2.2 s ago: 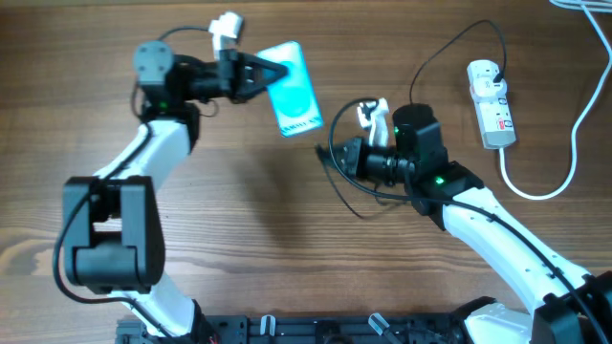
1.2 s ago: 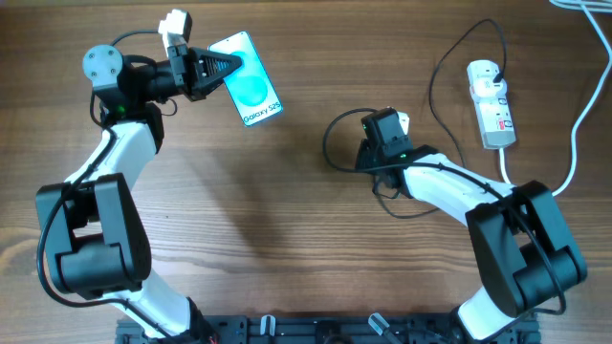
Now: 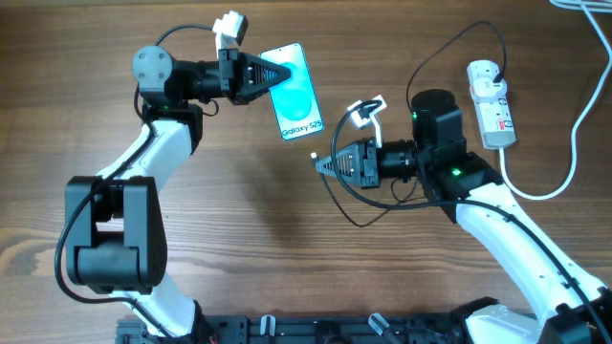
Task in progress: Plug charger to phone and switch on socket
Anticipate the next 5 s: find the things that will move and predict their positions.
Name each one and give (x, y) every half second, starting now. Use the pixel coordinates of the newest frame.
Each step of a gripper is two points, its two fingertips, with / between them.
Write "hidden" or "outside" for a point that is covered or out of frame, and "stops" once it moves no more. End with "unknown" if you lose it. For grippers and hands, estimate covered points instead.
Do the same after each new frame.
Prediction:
Galaxy S25 phone with turquoise screen: (292, 92) (294, 91) (297, 91) (304, 91) (298, 90) stops
robot's left gripper: (289, 74)/(288, 74) (295, 77)/(295, 77) (295, 74)/(295, 74) (302, 74)/(302, 74) (295, 73)/(295, 73) (295, 72)/(295, 72) (295, 72)/(294, 72) (295, 72)/(295, 72) (295, 72)/(295, 72) (299, 73)/(299, 72) (294, 75)/(294, 75)
robot's right gripper: (318, 165)/(318, 165) (315, 153)/(315, 153) (315, 151)/(315, 151) stops

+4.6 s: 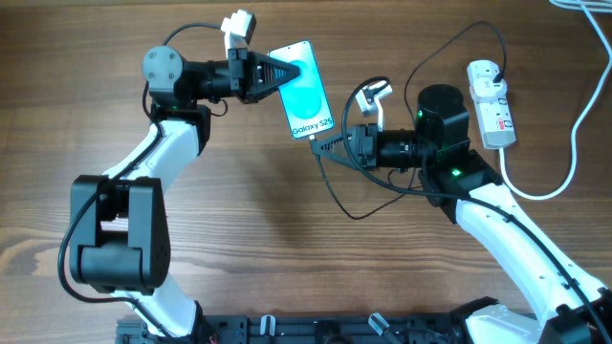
robot's left gripper: (298, 73)/(298, 73) (294, 75)/(294, 75) (294, 75)/(294, 75) (295, 75)/(295, 75) (299, 75)/(298, 75) (302, 81)/(302, 81) (284, 69)/(284, 69) (296, 74)/(296, 73) stops

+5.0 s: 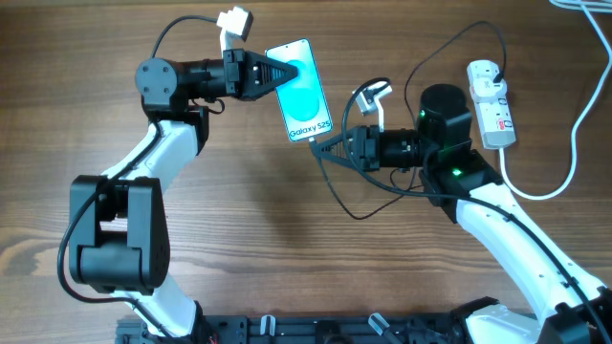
Galaxy S25 phone with turquoise screen: (299, 90) (299, 86) (292, 101) (294, 101) (298, 103) (300, 110) (303, 128) (316, 127) (345, 77) (327, 116) (322, 137)
black charging cable: (412, 126) (411, 124) (405, 132) (404, 132) (404, 134) (404, 136) (404, 141) (409, 138) (426, 122) (411, 133) (408, 139)
robot's left gripper: (296, 73)/(296, 73) (296, 68)/(296, 68) (288, 82)/(288, 82) (293, 84)/(293, 84) (300, 86)/(300, 86) (302, 93)/(302, 93) (299, 104)/(299, 104) (315, 124)/(315, 124) (345, 37)/(346, 36) (321, 114)/(321, 114) (327, 128)/(327, 128)
robot's right gripper: (315, 149)/(315, 149) (316, 144)/(316, 144) (316, 153)/(317, 153) (300, 167)/(301, 166) (299, 168)/(300, 168) (303, 172)/(303, 172) (308, 173)/(315, 172) (385, 155)/(405, 158) (405, 176)/(428, 181) (415, 182)/(441, 188) (414, 183)/(443, 191)

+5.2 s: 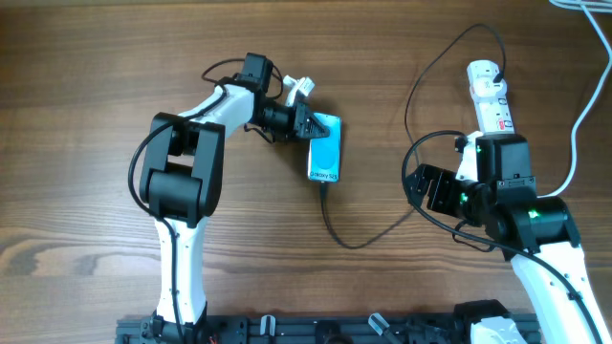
Galaxy S25 phone with turquoise screen: (324, 147) (326, 155) (327, 155) (335, 154) (343, 153) stops
black charging cable: (411, 141) (414, 144) (414, 144) (417, 144) (421, 144) stops
robot's left gripper: (329, 134)/(329, 134) (328, 143)/(328, 143) (334, 144)/(337, 144) (334, 144)/(340, 142) (328, 143)/(336, 139) (309, 138)/(309, 138) (197, 104)/(198, 104) (119, 253)/(188, 253) (88, 293)/(160, 276) (96, 285)/(165, 269) (96, 285)/(165, 269)
robot's right gripper: (407, 182)/(451, 194) (406, 183)/(449, 196) (406, 183)/(449, 196) (406, 183)/(449, 196) (406, 183)/(449, 196) (405, 170)/(447, 181) (395, 161)/(434, 177) (439, 145)/(462, 162) (538, 124)/(538, 124) (521, 93)/(521, 93) (514, 92)/(514, 93)

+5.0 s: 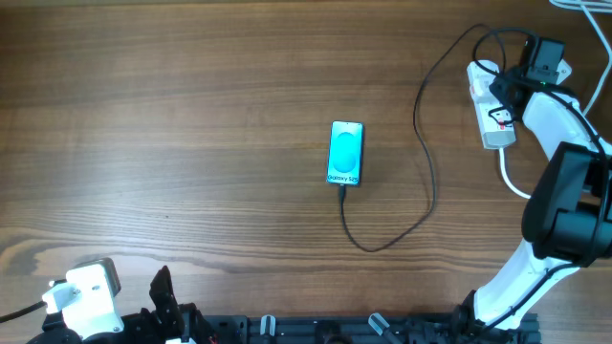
robot's left gripper: (96, 285)/(165, 269) (96, 285)/(165, 269) (96, 285)/(165, 269) (95, 284)/(165, 268) (94, 316)/(167, 305) (89, 342)/(163, 338) outside/(157, 338) (57, 319)/(136, 306) (105, 198)/(156, 184) (133, 179)/(176, 167) (148, 191)/(189, 176)
robot's right gripper: (514, 92)/(514, 93) (508, 97)/(508, 97) (502, 99)/(503, 99) (490, 108)/(490, 108) (503, 120)/(503, 121) (554, 81)/(555, 81) (593, 73)/(593, 73) (593, 70)/(595, 72) (584, 80)/(587, 83) (578, 86)/(583, 91) (571, 86)/(584, 98)

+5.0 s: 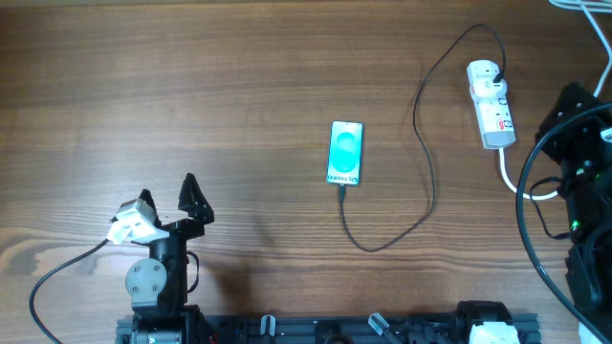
robot's left gripper: (148, 191)/(189, 176) (150, 192)/(190, 176) (150, 192)/(190, 176) (149, 192)/(189, 176) (148, 191)/(189, 176) (147, 188)/(196, 179) (149, 186)/(200, 181) stops
robot's right gripper: (571, 86)/(584, 98) (584, 101)/outside (575, 217)/outside (559, 226)/outside (557, 228)/outside (558, 226)/outside (567, 219)/outside (590, 224)/outside (527, 156)/(583, 178) (471, 164)/(521, 168) (460, 172)/(507, 178)

